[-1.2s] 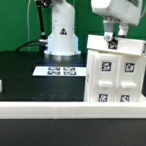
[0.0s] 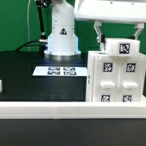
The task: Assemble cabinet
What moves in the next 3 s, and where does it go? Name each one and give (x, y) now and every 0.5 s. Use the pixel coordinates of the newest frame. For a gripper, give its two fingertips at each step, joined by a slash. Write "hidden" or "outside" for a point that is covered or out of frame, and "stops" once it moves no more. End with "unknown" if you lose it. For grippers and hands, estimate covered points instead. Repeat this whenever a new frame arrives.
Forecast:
white cabinet top with markers: (120, 46) (116, 46) (115, 46) (116, 45) (117, 45) (117, 46) (117, 47)
gripper: (104, 42)/(129, 44) (104, 42)/(129, 43) (105, 42)/(128, 42) (111, 42)/(126, 42) (116, 42)/(123, 42) (118, 42)/(121, 42) (119, 42)/(124, 43)

